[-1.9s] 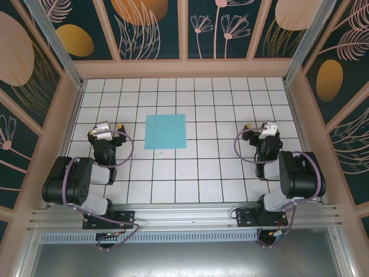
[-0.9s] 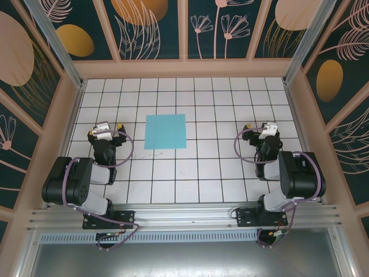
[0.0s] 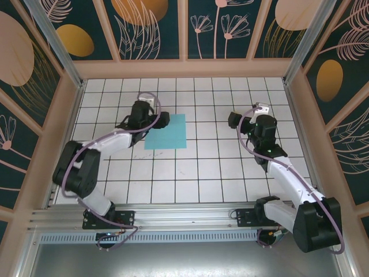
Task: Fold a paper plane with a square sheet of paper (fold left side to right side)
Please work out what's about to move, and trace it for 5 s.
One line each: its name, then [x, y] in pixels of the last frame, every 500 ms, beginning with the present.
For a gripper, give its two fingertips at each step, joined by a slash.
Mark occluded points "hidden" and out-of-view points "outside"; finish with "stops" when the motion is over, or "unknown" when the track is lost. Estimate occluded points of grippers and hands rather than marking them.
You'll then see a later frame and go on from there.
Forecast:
light blue paper sheet: [165, 132] [165, 132] [168, 132] [176, 133] [179, 134] [179, 134] [179, 135] [179, 130] [180, 123] [180, 115] [181, 122]
robot's left gripper: [151, 115]/[165, 115] [166, 124]/[175, 125] [170, 126]/[177, 128] [181, 125]/[190, 126] [163, 127]/[171, 126] [164, 135]/[170, 135] [166, 135]/[170, 135] [159, 129]/[166, 128] [146, 112]/[157, 113] [154, 99]/[160, 110] [163, 104]/[165, 111]
robot's right gripper: [234, 113]/[253, 116] [232, 116]/[251, 119] [232, 114]/[252, 118] [223, 114]/[241, 118] [194, 121]/[213, 124] [188, 124]/[206, 126] [178, 130]/[195, 131] [181, 131]/[185, 131] [189, 114]/[191, 113] [185, 112]/[185, 110] [181, 118]/[181, 115]

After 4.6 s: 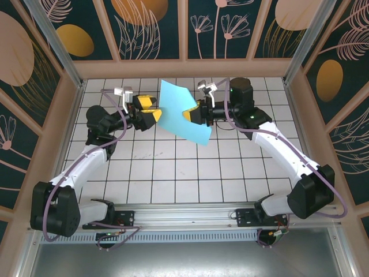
light blue paper sheet: [180, 113] [181, 124] [182, 134] [180, 142] [180, 143] [182, 142] [186, 142] [187, 142] stops
robot's left gripper: [156, 100]/[160, 111] [165, 107]/[165, 110] [167, 121]/[168, 121] [166, 139]/[166, 139] [166, 138]/[166, 138] [166, 137]/[171, 134] [176, 134]/[180, 131] [179, 134]/[180, 132] [180, 134]/[180, 134] [175, 130]/[178, 128] [170, 137]/[177, 133]
robot's right gripper: [183, 114]/[184, 112] [182, 117]/[182, 113] [200, 104]/[215, 98] [200, 124]/[207, 124] [193, 136]/[195, 136] [192, 139]/[195, 140] [191, 139]/[194, 140] [191, 126]/[197, 129] [182, 134]/[186, 136] [186, 134]/[186, 134] [197, 137]/[197, 137]

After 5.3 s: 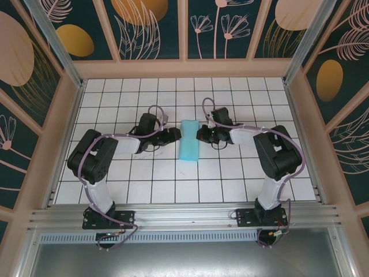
robot's left gripper: [175, 138]/[182, 135] [180, 139]/[185, 138] [179, 139]/[184, 138] [180, 140]/[185, 139] [180, 140]/[186, 139] [180, 140]/[186, 139] [180, 140]/[186, 139] [180, 140]/[185, 139] [179, 139]/[185, 139] [177, 138]/[186, 138] [185, 132]/[188, 132]
robot's right gripper: [197, 137]/[197, 137] [197, 137]/[197, 137] [202, 129]/[209, 131] [209, 126]/[219, 129] [209, 127]/[218, 130] [208, 127]/[217, 130] [207, 127]/[216, 130] [201, 133]/[202, 134] [197, 140]/[197, 140] stops

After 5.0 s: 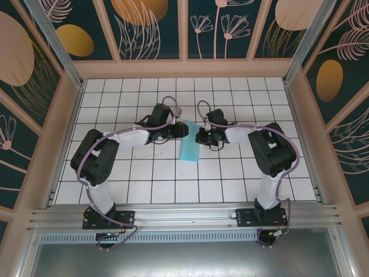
robot's left gripper: [185, 132]/[188, 131] [185, 140]/[188, 140] [182, 141]/[185, 141] [184, 137]/[186, 136] [186, 142]/[188, 142] [186, 142]/[188, 142] [186, 142]/[188, 142] [185, 144]/[187, 144] [181, 154]/[182, 154] [179, 159]/[181, 159] [187, 140]/[189, 140]
robot's right gripper: [197, 141]/[197, 141] [197, 141]/[197, 141] [197, 141]/[197, 141] [197, 141]/[197, 141] [197, 141]/[197, 141] [192, 136]/[192, 136] [188, 132]/[188, 132] stops

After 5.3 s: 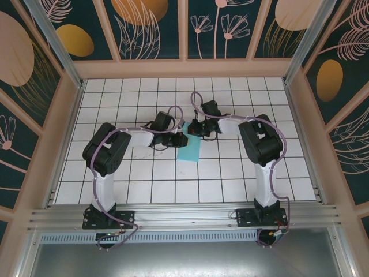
robot's left gripper: [186, 143]/[188, 143] [186, 143]/[188, 143] [186, 143]/[188, 143] [189, 134]/[192, 134] [187, 134]/[189, 134] [188, 129]/[191, 128] [188, 122]/[191, 122] [176, 114]/[180, 113] [183, 134]/[187, 133] [186, 141]/[189, 140] [186, 141]/[189, 140]
robot's right gripper: [188, 132]/[188, 132] [193, 127]/[196, 127] [190, 153]/[191, 153] [191, 154]/[191, 154] [191, 154]/[192, 154] [192, 154]/[192, 154] [193, 154]/[193, 154] [195, 152]/[198, 152] [205, 129]/[214, 132] [205, 135]/[213, 139] [201, 148]/[207, 152]

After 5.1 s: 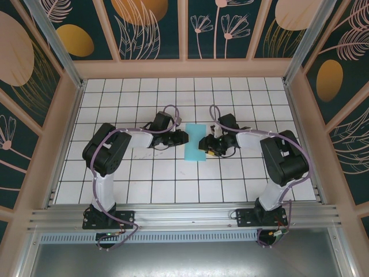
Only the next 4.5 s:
robot's left gripper: [186, 141]/[189, 140] [186, 140]/[189, 139] [186, 145]/[189, 145] [186, 149]/[189, 149] stops
robot's right gripper: [199, 149]/[206, 152] [199, 147]/[206, 150] [200, 147]/[207, 150] [201, 145]/[208, 149] [200, 146]/[208, 149] [200, 128]/[208, 131] [200, 124]/[208, 126] [198, 123]/[207, 126] [195, 124]/[204, 127] [196, 130]/[202, 132]

